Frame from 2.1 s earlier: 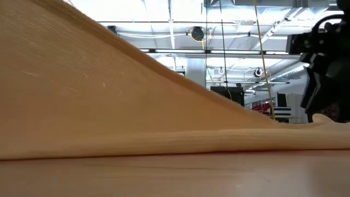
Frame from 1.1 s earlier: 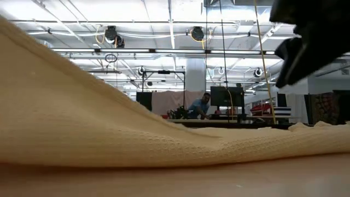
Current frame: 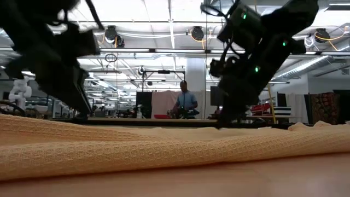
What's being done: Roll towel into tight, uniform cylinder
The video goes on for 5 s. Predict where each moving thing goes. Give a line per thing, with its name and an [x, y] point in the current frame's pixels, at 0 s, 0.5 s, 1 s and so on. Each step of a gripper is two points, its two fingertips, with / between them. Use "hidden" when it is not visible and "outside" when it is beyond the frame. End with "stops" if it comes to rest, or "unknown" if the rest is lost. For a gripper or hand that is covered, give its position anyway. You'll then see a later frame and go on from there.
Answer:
yellow waffle-weave towel: [167, 145] [167, 146] [164, 144] [161, 139] [161, 137] stops
robot's left gripper: [91, 110]/[90, 110] [120, 107]/[120, 108] [93, 99]/[93, 100] [81, 113]/[84, 115] [87, 117]/[87, 117] [107, 99]/[107, 99] [115, 85]/[113, 87] [98, 109]/[98, 106] [92, 112]/[93, 109] [92, 111]/[93, 111] [89, 113]/[94, 109]
robot's right gripper: [218, 129]/[218, 129] [237, 143]/[237, 143] [256, 135]/[256, 135] [230, 116]/[230, 116] [220, 109]/[220, 109] stops

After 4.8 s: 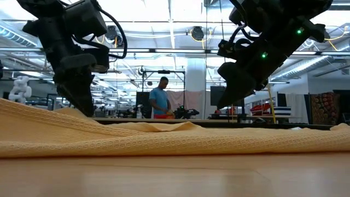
yellow waffle-weave towel: [161, 135] [161, 135] [161, 135] [161, 135] [161, 135] [160, 133] [157, 130] [159, 131] [162, 133] [164, 134] [171, 136]
robot's left gripper: [89, 112]/[92, 110] [90, 120]/[93, 118] [101, 113]/[101, 113] [94, 122]/[96, 121] [101, 121]/[101, 121] [111, 103]/[111, 103] [109, 77]/[109, 77] [101, 90]/[103, 91] [106, 108]/[108, 107] [70, 134]/[71, 135] [66, 117]/[65, 117]
robot's right gripper: [220, 107]/[220, 107] [220, 108]/[220, 108] [220, 108]/[220, 108] [220, 108]/[220, 108] [220, 108]/[220, 108] [226, 114]/[226, 114] [226, 116]/[226, 116] [228, 119]/[228, 119] [259, 125]/[259, 125] [257, 126]/[257, 126] [283, 107]/[283, 107]

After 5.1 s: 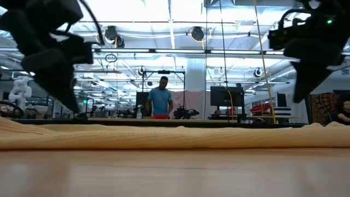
yellow waffle-weave towel: [172, 136] [172, 136] [172, 138] [172, 138] [172, 138] [172, 138] [172, 138] [183, 134] [211, 119] [211, 123] [211, 123]
robot's left gripper: [82, 108]/[81, 107] [123, 116]/[122, 115] [102, 141]/[99, 142] [102, 142]/[99, 143] [102, 142]/[99, 143] [102, 142]/[99, 143] [104, 141]/[101, 143] [110, 136]/[108, 138] [113, 132]/[111, 135] [80, 100]/[76, 99] [16, 115]/[1, 112]
robot's right gripper: [298, 101]/[298, 101] [337, 97]/[336, 97] [319, 106]/[319, 102] [332, 125]/[329, 120] [348, 128]/[341, 126] outside/[347, 128] outside outside outside outside outside

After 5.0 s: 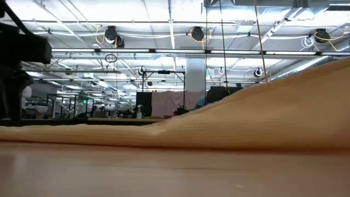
yellow waffle-weave towel: [211, 123] [206, 126] [202, 130] [200, 132] [198, 132] [191, 135] [189, 136] [189, 136] [189, 137] [187, 137] [178, 137]
robot's left gripper: [16, 115]/[1, 112] [13, 109]/outside outside outside outside outside outside outside outside outside outside

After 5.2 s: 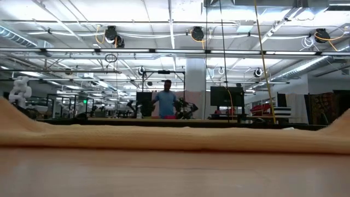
yellow waffle-weave towel: [175, 137] [171, 141] [170, 141] [170, 141] [170, 141] [170, 141] [173, 141] [168, 137] [168, 129] [179, 124] [176, 114]

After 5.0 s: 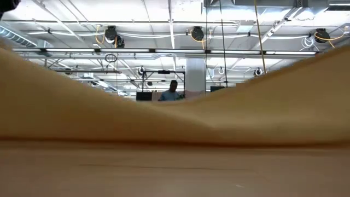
yellow waffle-weave towel: [176, 114] [175, 112] [174, 110] [174, 107] [175, 111] [175, 118] [176, 120] [177, 120] stops
robot's left gripper: outside [9, 46]/[9, 46] [30, 43]/[30, 43] [42, 62]/[42, 62] [46, 72]/[47, 72] [58, 67]/[58, 67] [71, 84]/[72, 84] [62, 90]/[62, 90] [61, 94]/[61, 94] [63, 99]/[64, 99] [64, 97]/[64, 97]
robot's right gripper: outside outside [348, 70]/[348, 70] [329, 71]/[329, 71] [319, 74]/[319, 74] [298, 71]/[298, 71] [292, 85]/[292, 85] [293, 89]/[293, 89] [290, 95]/[290, 95] [285, 96]/[285, 96] [286, 99]/[287, 99]

